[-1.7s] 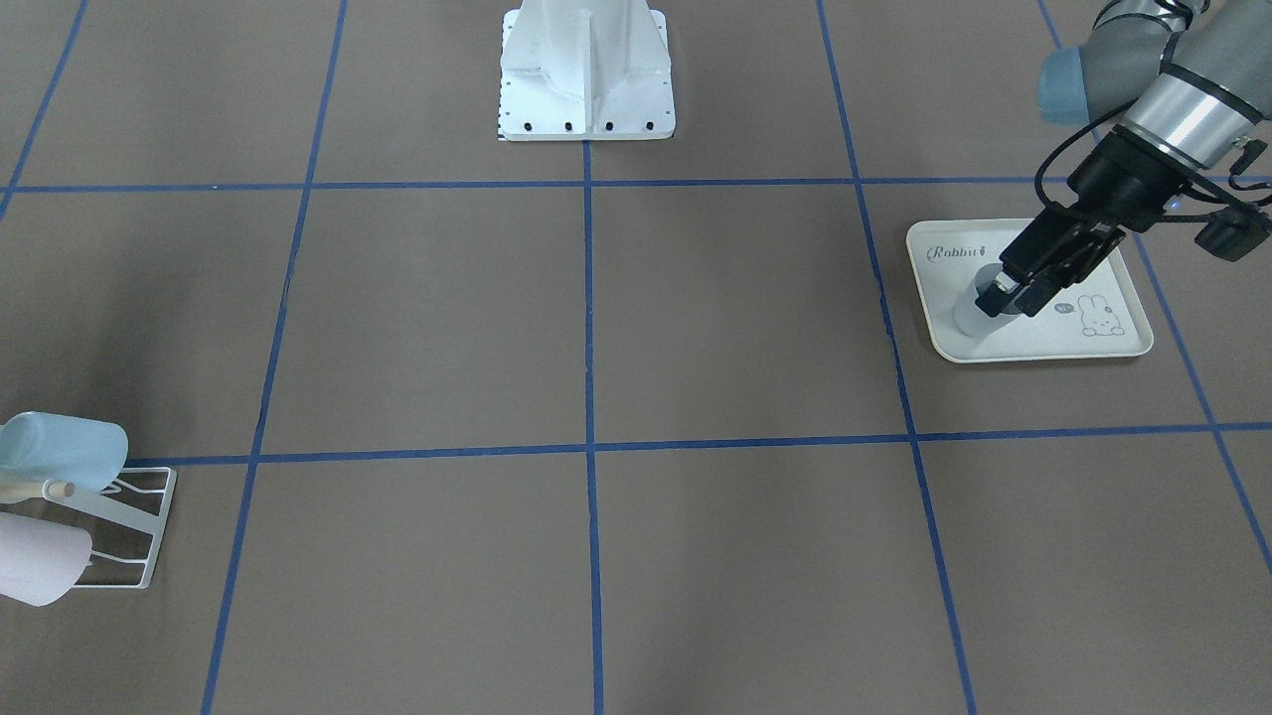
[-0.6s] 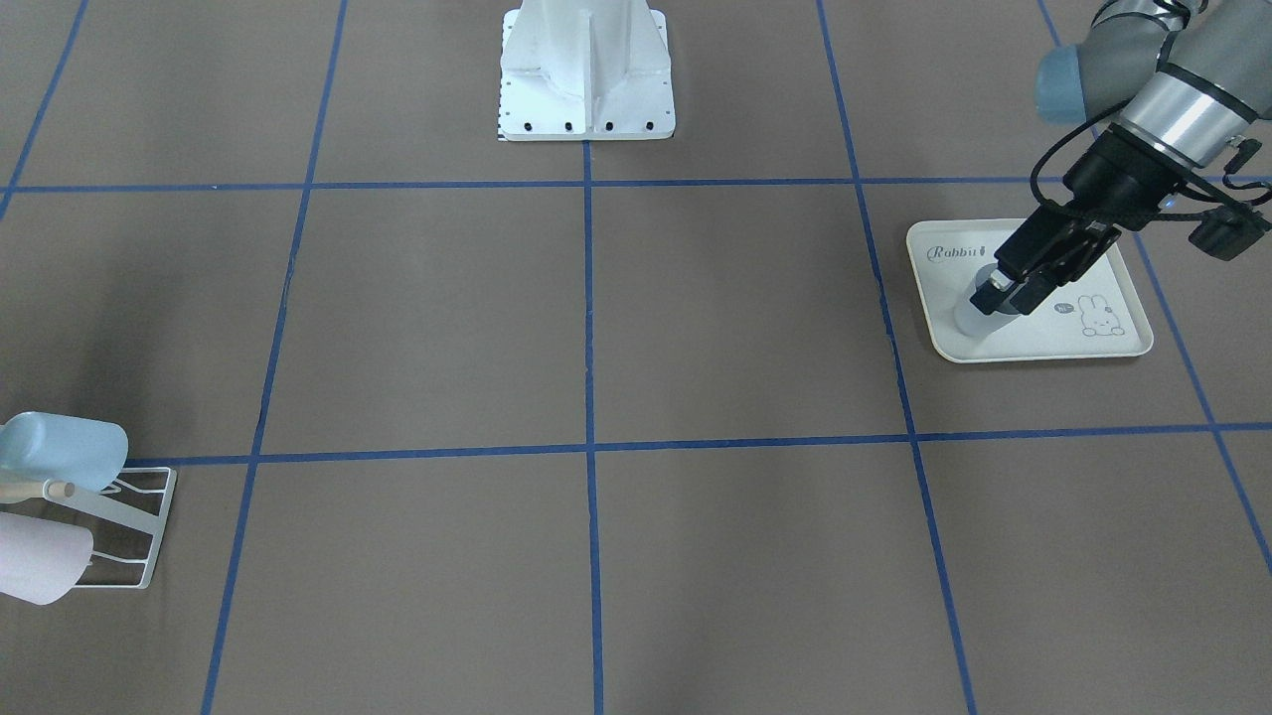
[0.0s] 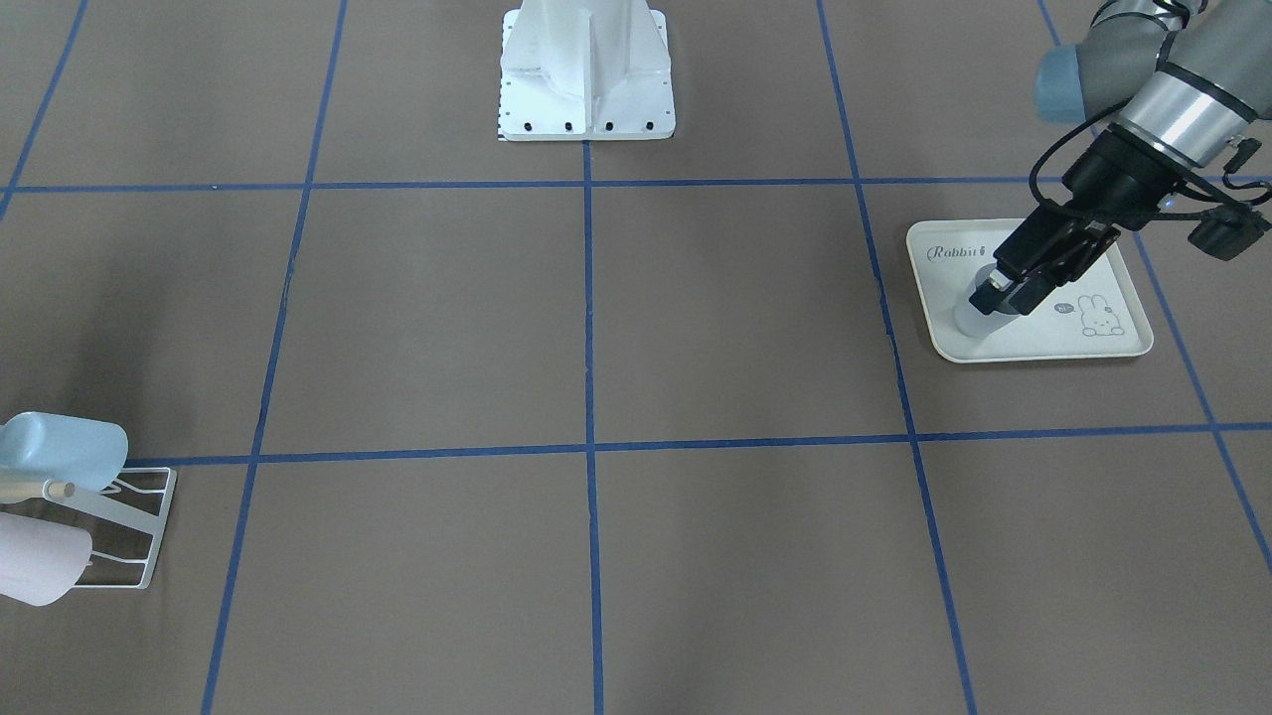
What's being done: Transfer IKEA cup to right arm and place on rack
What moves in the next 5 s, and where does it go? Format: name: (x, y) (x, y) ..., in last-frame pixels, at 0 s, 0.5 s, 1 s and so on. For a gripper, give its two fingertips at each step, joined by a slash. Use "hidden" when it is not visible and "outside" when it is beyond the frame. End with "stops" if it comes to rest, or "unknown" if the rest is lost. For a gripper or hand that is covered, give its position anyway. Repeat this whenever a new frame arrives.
robot's left gripper: (1015, 311)/(978, 309) (1014, 310)/(977, 308) (1013, 309)/(976, 306) (1012, 299)/(974, 297) (1013, 298)/(975, 296) (1109, 307)/(1052, 305) (1189, 286)/(1123, 290) (1113, 275)/(1051, 281) (1072, 278)/(1013, 282) (1062, 289)/(1010, 294) (1030, 295)/(1000, 298)

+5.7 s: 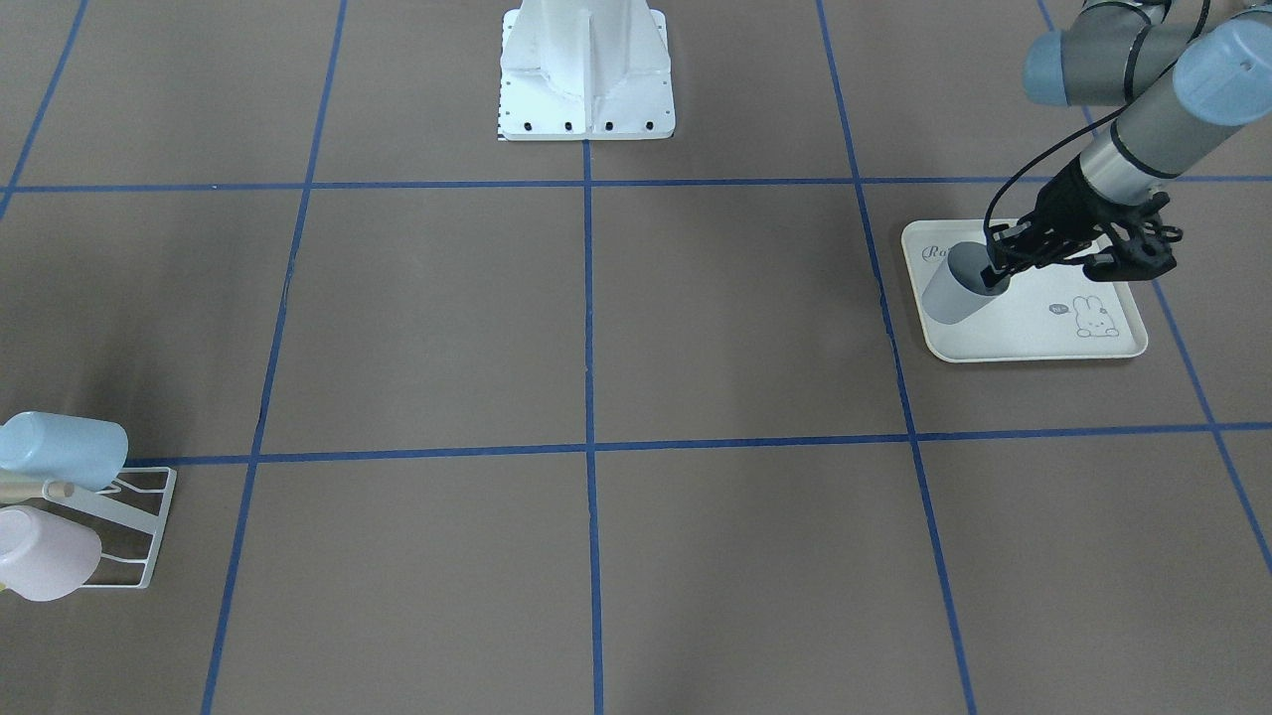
pale grey cup: (964, 282) (879, 260) (794, 237) (712, 183) (656, 128) (637, 93) (614, 73) (599, 57) (583, 41) (577, 30) (572, 19)
robot's left gripper: (989, 282)/(987, 282) (969, 269)/(967, 269) (831, 240)/(829, 240) (717, 171)/(715, 171) (676, 126)/(675, 126) (659, 92)/(659, 92) (624, 61)/(624, 61) (606, 31)/(606, 32) (600, 16)/(600, 17) outside outside
robot's right gripper: outside (79, 416)/outside (291, 359)/(216, 386) (414, 247)/(367, 292) (476, 121)/(453, 198) (519, 36)/(520, 127) (531, 4)/(539, 102) outside/(540, 89) outside/(553, 76) stops

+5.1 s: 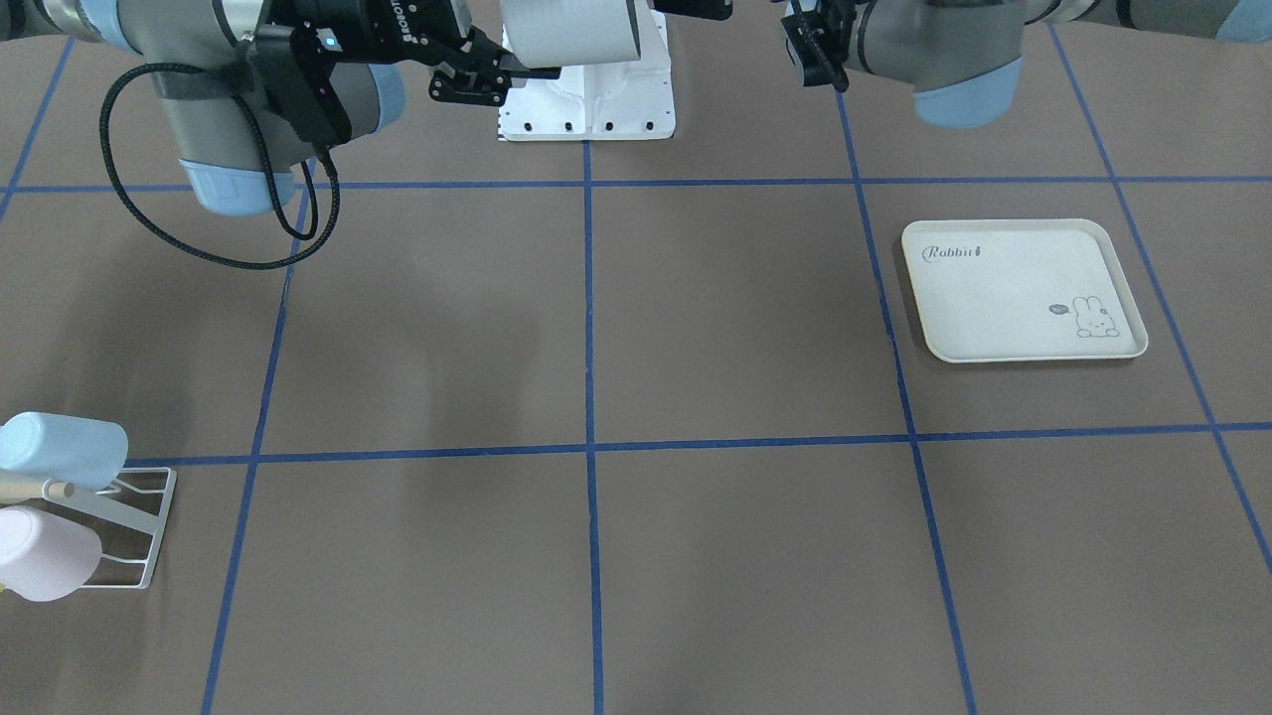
pale grey cup: (570, 16) (568, 12) (564, 10) (540, 37) (473, 159) (407, 281) (370, 350) hidden hidden hidden hidden
robot's left gripper: outside outside outside/(592, 3) outside/(636, 12) (753, 81)/(759, 88) (881, 179)/(877, 171) (1013, 254)/(996, 245) (1100, 303)/(1071, 305) (1146, 329)/(1103, 336) (1194, 335)/(1135, 344) (1204, 328)/(1143, 337)
robot's right gripper: outside/(560, 66) outside/(558, 60) outside/(556, 58) outside/(539, 61) (486, 88)/(494, 156) (440, 254)/(423, 304) (276, 362)/(238, 404) (15, 466)/outside outside outside outside

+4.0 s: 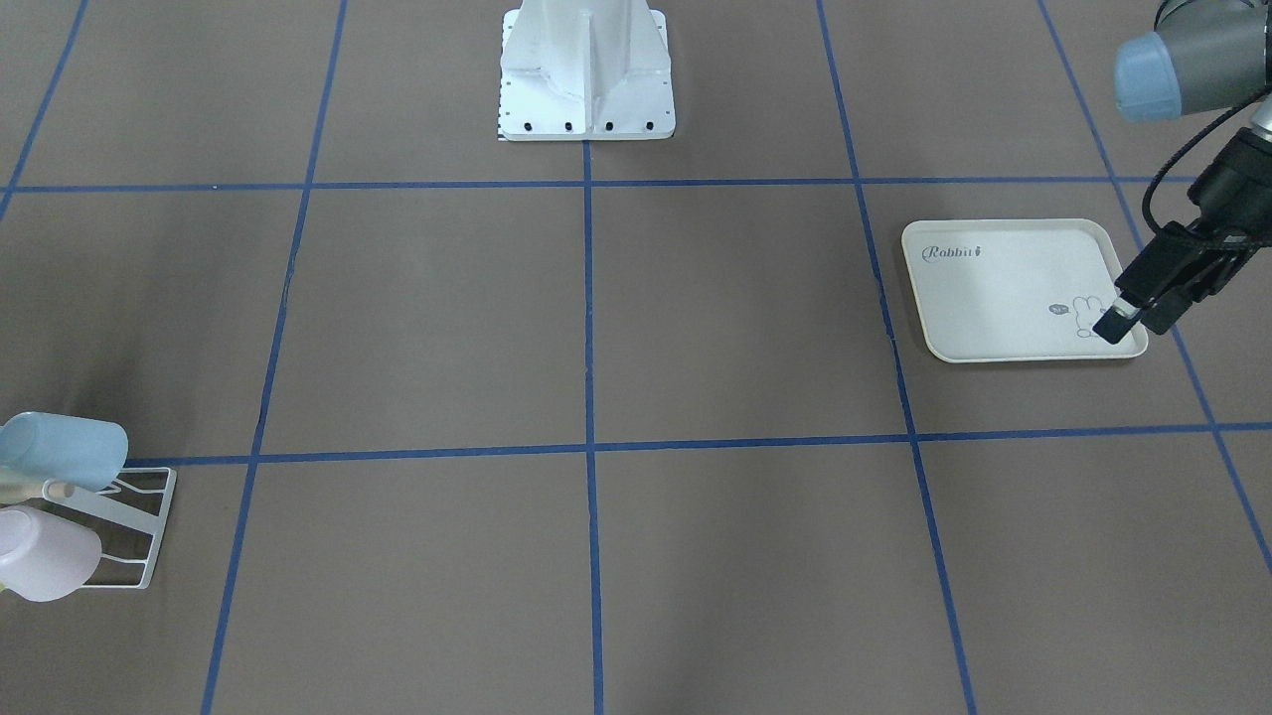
robot's left gripper: (1149, 330)/(1105, 336) (1196, 335)/(1137, 345) (1204, 327)/(1143, 337) (1205, 325)/(1143, 334) (1205, 324)/(1143, 334) (1205, 324)/(1143, 334) (1205, 324)/(1143, 334) (1205, 324)/(1143, 334) (1216, 319)/(1149, 327) outside/(1201, 300) outside/(1270, 265)

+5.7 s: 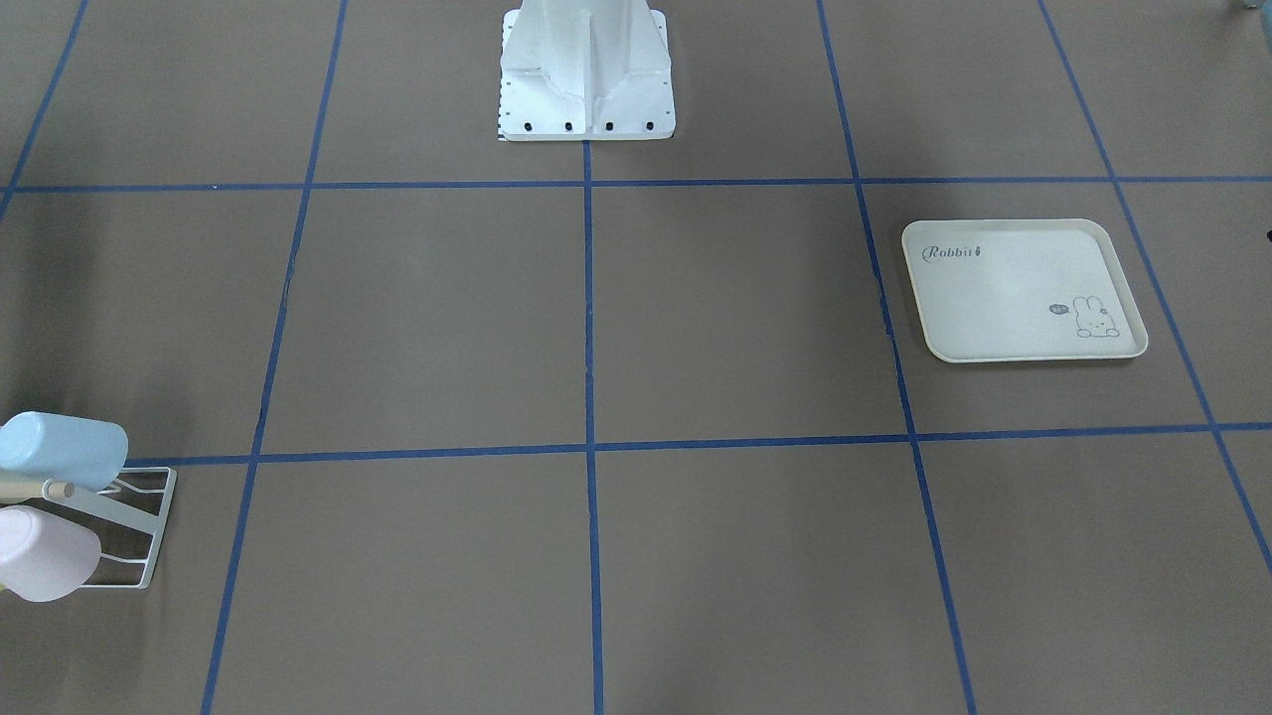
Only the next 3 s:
robot's left gripper: outside outside/(1268, 236) outside/(1267, 224) outside/(1268, 221) outside stops

